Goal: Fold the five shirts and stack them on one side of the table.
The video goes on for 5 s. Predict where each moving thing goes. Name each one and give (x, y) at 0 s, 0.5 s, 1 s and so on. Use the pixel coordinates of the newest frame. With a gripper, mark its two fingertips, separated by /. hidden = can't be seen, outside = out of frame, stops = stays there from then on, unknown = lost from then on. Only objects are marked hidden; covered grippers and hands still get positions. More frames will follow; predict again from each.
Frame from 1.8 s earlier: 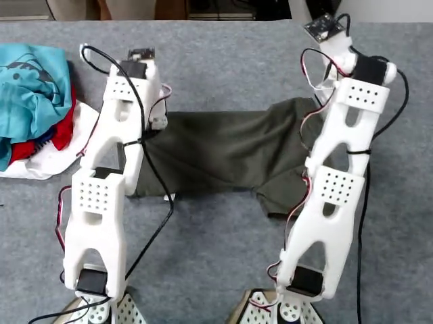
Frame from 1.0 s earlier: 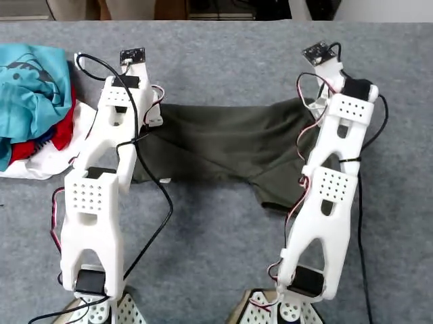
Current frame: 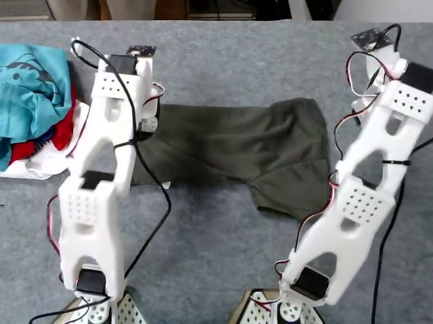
left gripper: (125, 131)/(140, 133) (119, 142)/(132, 143) (113, 152)/(125, 154) (111, 147)/(123, 148) (114, 131)/(125, 131) (116, 114)/(127, 115) (110, 121)/(121, 121) (99, 143)/(109, 143) (93, 157)/(101, 157) stops
right gripper: (361, 120)/(367, 118) (348, 131)/(353, 129) (334, 141)/(340, 139) (331, 145)/(337, 142) (335, 145)/(341, 141) (339, 145)/(345, 140) (327, 163)/(332, 156) (304, 193)/(306, 184) (289, 211)/(291, 198) (291, 203)/(291, 187) (291, 200)/(291, 186)

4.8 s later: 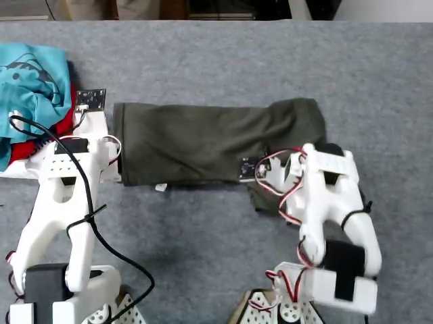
dark olive green shirt: (227, 150) (227, 150) (227, 150) (227, 150) (227, 150) (227, 150) (227, 150) (227, 150) (224, 147) (220, 143) (217, 140)
left gripper: (93, 157)/(101, 157) (90, 159)/(99, 158) (88, 160)/(97, 160) (85, 161)/(94, 161) stops
right gripper: (291, 200)/(291, 186) (291, 199)/(291, 187) (291, 197)/(291, 188) (291, 195)/(291, 190) (290, 198)/(290, 185) (290, 191)/(290, 177) (290, 187)/(290, 176) (290, 184)/(290, 178) (289, 165)/(289, 161) (283, 135)/(284, 131) (275, 117)/(276, 112)

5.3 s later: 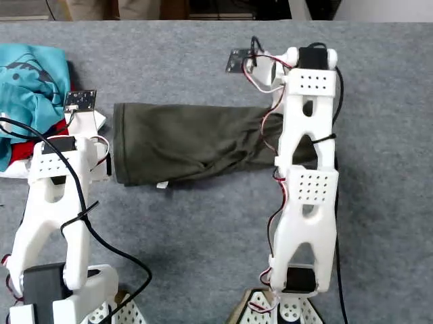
dark olive green shirt: (217, 140) (217, 140) (217, 140) (217, 140) (216, 140) (214, 138) (215, 135) (231, 134) (246, 133) (256, 131) (261, 131)
left gripper: (84, 159)/(93, 158) (80, 146)/(91, 144) (104, 141)/(124, 136) (99, 134)/(121, 129) (110, 140)/(117, 138) (106, 127)/(112, 125) (114, 116)/(119, 115) (170, 117)/(175, 117) (226, 118)/(231, 118) (266, 124)/(271, 125) (284, 130)/(292, 132)
right gripper: (274, 113)/(275, 107) (305, 120)/(311, 112) (358, 124)/(367, 126) (365, 128)/(373, 130) (365, 128)/(373, 130) (365, 128)/(373, 130) (367, 128)/(375, 130) (375, 129)/(383, 131) (384, 130)/(392, 133) stops

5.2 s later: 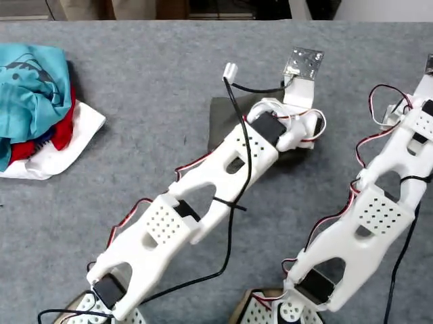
dark olive green shirt: (262, 131) (261, 132) (261, 132) (261, 132) (261, 133) (262, 134) (265, 136) (265, 136) (265, 143) (265, 148) (266, 147)
left gripper: (288, 131)/(298, 134) (240, 102)/(254, 100) (224, 108)/(238, 105) (208, 114)/(222, 109) (202, 116)/(216, 111) (202, 116)/(216, 111) (202, 116)/(216, 111) (202, 116)/(216, 111) (202, 116)/(216, 111) (202, 116)/(216, 111) (205, 115)/(219, 110)
right gripper: (387, 131)/(395, 134) (387, 131)/(395, 134) (343, 121)/(354, 119) (300, 112)/(313, 104) (287, 120)/(297, 113) (298, 138)/(302, 136) (318, 162)/(323, 159) (292, 136)/(304, 128) (304, 155)/(312, 150) (311, 163)/(317, 160) (299, 134)/(308, 128)

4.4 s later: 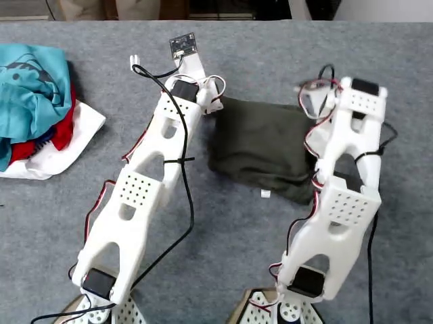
left gripper: (202, 116)/(216, 111) (205, 115)/(219, 110) (208, 114)/(222, 109) (209, 116)/(223, 111) (214, 122)/(227, 116) (199, 115)/(213, 112) (185, 109)/(198, 108) (144, 107)/(158, 108) (102, 155)/(116, 156) (64, 195)/(76, 193) (59, 198)/(71, 196)
right gripper: (313, 169)/(319, 167) (301, 140)/(310, 134) (290, 110)/(300, 102) (303, 121)/(313, 115) (319, 135)/(328, 132) (326, 148)/(335, 145) (333, 160)/(342, 159) (322, 187)/(332, 190) (298, 169)/(314, 178) (276, 148)/(294, 164) (276, 151)/(287, 162)

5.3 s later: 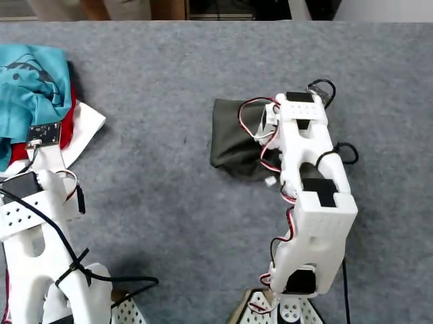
dark olive green shirt: (266, 144) (279, 142) (346, 141) (359, 148) (360, 148) (361, 148) (361, 148) (359, 148) (357, 148) stops
left gripper: (59, 198)/(71, 196) (59, 198)/(71, 196) (59, 198)/(71, 196) (60, 200)/(72, 198) (58, 197)/(70, 195) (54, 196)/(66, 194) (50, 197)/(62, 194) (45, 199)/(58, 195) (41, 201)/(53, 197) (35, 198)/(47, 194) (26, 189)/(39, 184)
right gripper: (280, 155)/(284, 159) (297, 152)/(301, 156) (366, 150)/(369, 155) (379, 155)/(384, 161) (382, 139)/(390, 152) (363, 132)/(373, 145) (339, 127)/(349, 139) (329, 127)/(339, 138) (328, 130)/(338, 141) (328, 134)/(337, 145) (329, 139)/(338, 149)

